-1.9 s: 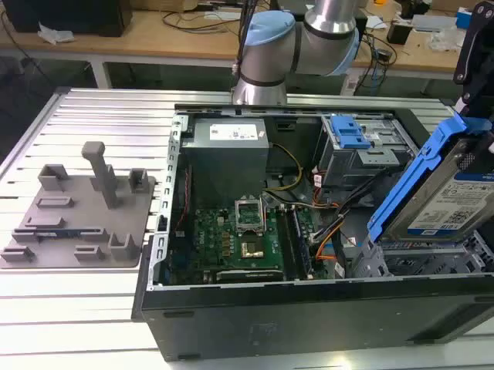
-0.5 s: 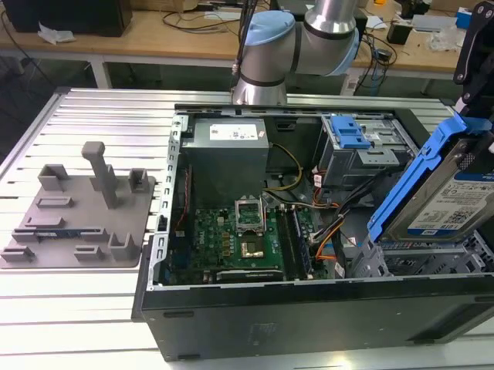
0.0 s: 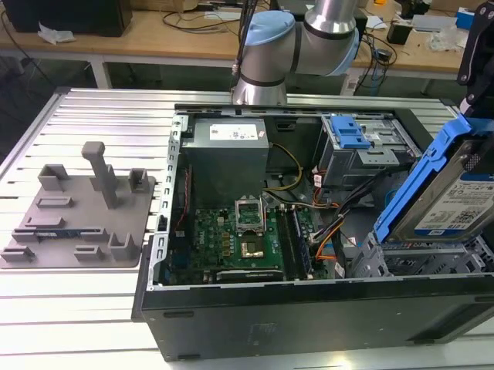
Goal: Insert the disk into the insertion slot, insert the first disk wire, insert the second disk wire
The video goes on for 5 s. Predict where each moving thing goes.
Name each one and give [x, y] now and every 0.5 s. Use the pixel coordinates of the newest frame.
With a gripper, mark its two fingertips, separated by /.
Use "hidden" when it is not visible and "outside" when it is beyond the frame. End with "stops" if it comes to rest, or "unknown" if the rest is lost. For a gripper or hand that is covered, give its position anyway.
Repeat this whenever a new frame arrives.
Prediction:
hard disk in blue caddy: [466, 183] [469, 183] [474, 182] [476, 183] [477, 183] [477, 182] [477, 180] stops
gripper: [460, 143]/[478, 164] [464, 143]/[483, 164] [466, 141]/[484, 163] [468, 141]/[486, 164] [469, 143]/[486, 166] [469, 143]/[486, 166] [471, 143]/[489, 166] [470, 139]/[488, 161] [469, 137]/[487, 158] [471, 136]/[489, 158] [467, 137]/[485, 158]

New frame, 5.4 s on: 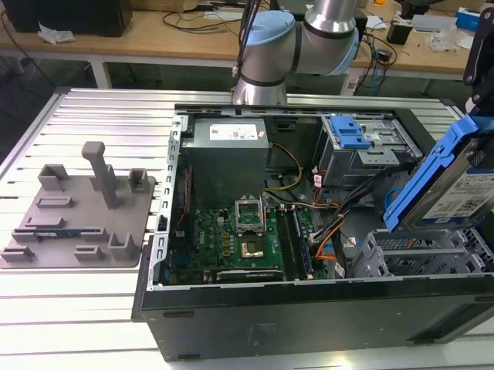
hard disk in blue caddy: [475, 177] [473, 180] [471, 183] [469, 185] [469, 186] [468, 187] [467, 188] [466, 190] [465, 192] [463, 194] [461, 197]
gripper: [465, 139]/[483, 159] [463, 142]/[480, 163] [460, 146]/[477, 167] [459, 148]/[475, 169] [459, 149]/[475, 169] [458, 150]/[473, 171] [457, 151]/[473, 172] [456, 154]/[472, 175] [455, 157]/[470, 178] [453, 159]/[469, 180] [452, 161]/[467, 182]

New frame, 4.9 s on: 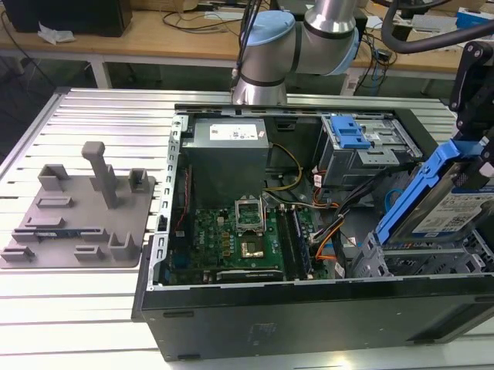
hard disk in blue caddy: [462, 196] [458, 200] [453, 204] [449, 209] [444, 214] [436, 222] [412, 252] [398, 271] stops
gripper: [452, 160]/[467, 181] [450, 165]/[464, 185] [446, 169]/[461, 190] [443, 174]/[457, 195] [439, 179]/[453, 200] [434, 188]/[446, 208] [431, 183]/[450, 213] stops

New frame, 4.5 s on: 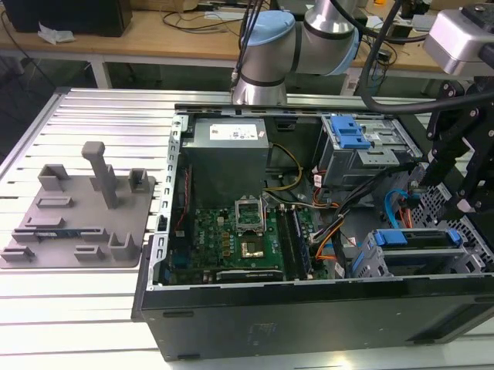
gripper: [431, 183]/[449, 213] [431, 183]/[449, 213] [428, 181]/[448, 209] [425, 176]/[447, 199] [426, 175]/[447, 197] [422, 177]/[440, 198] [410, 163]/[426, 181] [415, 156]/[431, 172] [425, 160]/[442, 176] [436, 162]/[455, 176] [428, 153]/[445, 165]

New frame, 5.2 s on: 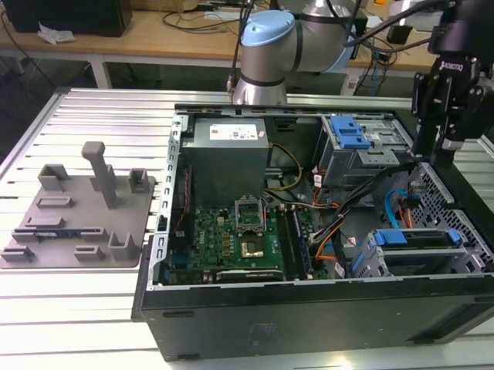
gripper: [425, 152]/[442, 164] [422, 157]/[438, 169] [420, 165]/[436, 177] [421, 167]/[437, 178] [422, 167]/[438, 178] [422, 169]/[437, 181] [421, 173]/[435, 184] [420, 175]/[431, 183] [418, 174]/[429, 181] [417, 176]/[428, 183] [418, 178]/[426, 183]

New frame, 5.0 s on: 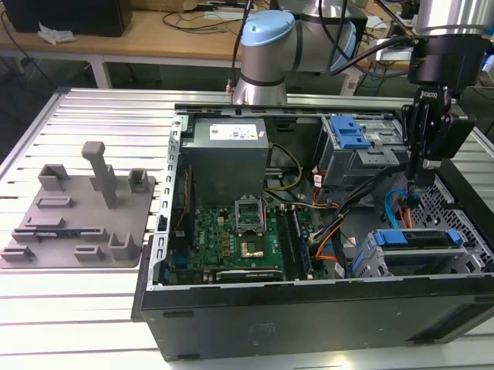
gripper: [418, 178]/[426, 183] [418, 180]/[426, 185] [418, 182]/[426, 187] [419, 183]/[426, 188] [419, 183]/[426, 188] [419, 183]/[426, 188] [421, 185]/[423, 186] [421, 185]/[423, 186] [422, 187]/[425, 189] [425, 191]/[427, 193] [426, 196]/[429, 198]

